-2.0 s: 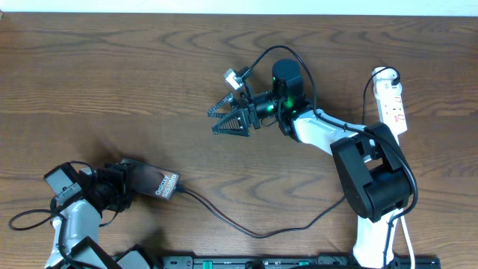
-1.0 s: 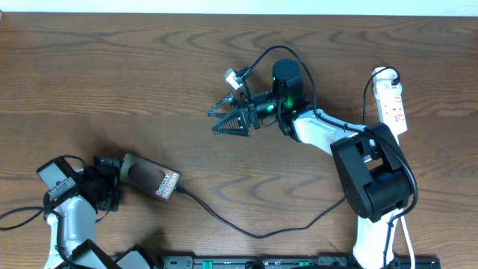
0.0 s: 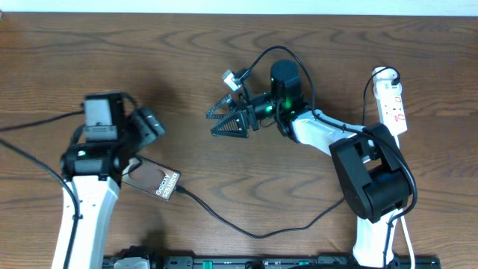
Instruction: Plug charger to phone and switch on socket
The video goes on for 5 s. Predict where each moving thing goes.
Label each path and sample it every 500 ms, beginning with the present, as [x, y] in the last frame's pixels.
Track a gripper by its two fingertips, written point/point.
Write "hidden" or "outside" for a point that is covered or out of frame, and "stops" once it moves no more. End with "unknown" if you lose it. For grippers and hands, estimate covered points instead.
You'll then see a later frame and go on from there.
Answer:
robot's left gripper: [125, 139]/[156, 119] [144, 131]/[180, 123] stops
robot's right gripper: [212, 131]/[207, 116] [216, 123]/[213, 110] [254, 88]/[254, 83] [242, 82]/[250, 85] [250, 83]/[273, 88] [291, 67]/[326, 69] [378, 51]/[418, 64] [403, 67]/[439, 66] [389, 82]/[420, 87] [380, 89]/[407, 95] [376, 90]/[402, 96]

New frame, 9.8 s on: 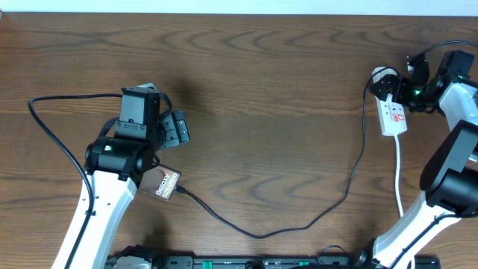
robot's left gripper: [144, 129]/[181, 121] [144, 129]/[181, 121] [144, 129]/[181, 121] [144, 129]/[181, 121] [144, 129]/[181, 121] [144, 129]/[181, 121] [144, 129]/[181, 121] [143, 132]/[180, 124] [144, 138]/[179, 130] [139, 134]/[175, 127] [117, 134]/[153, 124]
robot's right gripper: [371, 88]/[397, 96] [371, 88]/[397, 97] [370, 89]/[396, 97] [370, 89]/[395, 97] [373, 93]/[399, 105] [412, 86]/[447, 106] stops

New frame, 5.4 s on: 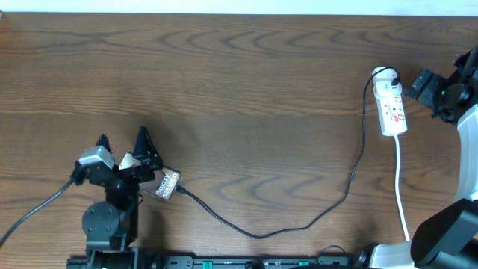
robot's left gripper: [107, 136]/[143, 127] [105, 145]/[140, 139] [112, 150]/[146, 144] [117, 157]/[149, 149] [122, 153]/[159, 152] [128, 151]/[166, 154] stops
robot's right gripper: [414, 87]/[449, 107] [414, 87]/[449, 107] [414, 87]/[449, 107] [414, 87]/[449, 107] [414, 87]/[449, 107] [414, 87]/[449, 107] [414, 87]/[449, 107] [414, 87]/[449, 107] [414, 87]/[449, 107] [414, 87]/[449, 107] [417, 76]/[456, 97]

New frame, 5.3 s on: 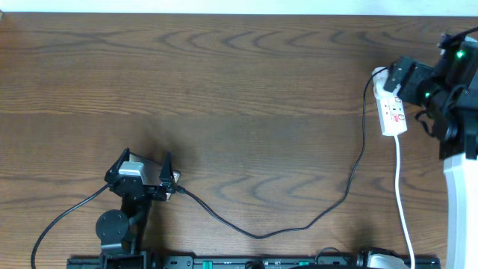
robot's right gripper: [393, 65]/[436, 80] [372, 55]/[419, 63] [344, 76]/[387, 76] [347, 126]/[389, 122] [346, 142]/[389, 138] [340, 152]/[381, 150] [352, 152]/[395, 153] [362, 152]/[405, 155] [360, 152]/[404, 154] [372, 152]/[416, 158] [352, 153]/[396, 152]

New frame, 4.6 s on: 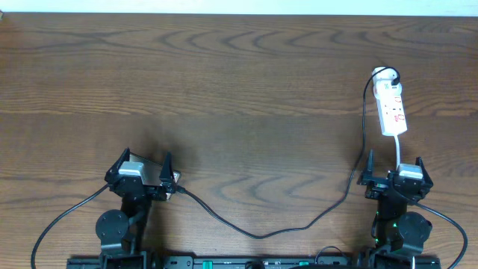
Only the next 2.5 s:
robot's right gripper: [372, 152]/[416, 158] [351, 153]/[394, 152] stops

